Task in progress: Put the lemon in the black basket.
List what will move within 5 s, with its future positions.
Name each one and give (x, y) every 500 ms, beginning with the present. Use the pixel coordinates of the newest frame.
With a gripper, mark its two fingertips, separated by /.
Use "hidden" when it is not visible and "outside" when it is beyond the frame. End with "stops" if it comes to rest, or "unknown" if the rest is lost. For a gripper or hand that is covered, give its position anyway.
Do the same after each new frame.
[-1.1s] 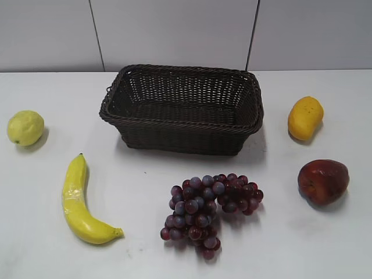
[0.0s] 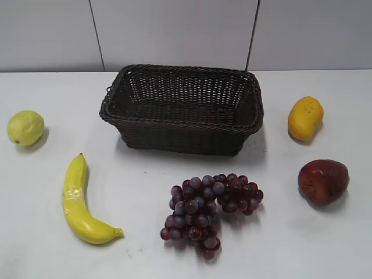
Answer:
yellow lemon: (26, 128) (26, 128) (26, 128) (26, 128) (25, 129) (26, 86) (106, 38) (158, 46) (177, 90) (175, 104) (174, 105)
robot's left gripper: outside outside outside (3, 114)/(34, 117) (16, 130)/(44, 134) (13, 100)/(38, 104) (96, 14)/(119, 27) (174, 54)/(193, 69) (172, 89)/(191, 104) (142, 61)/(166, 75) (14, 67)/(43, 71)

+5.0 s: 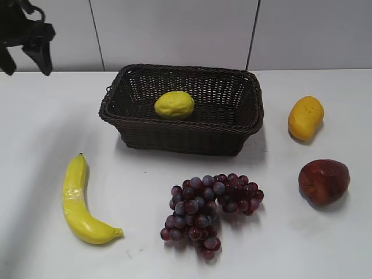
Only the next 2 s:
robot's left gripper: (21, 67)/(50, 72) outside outside outside outside

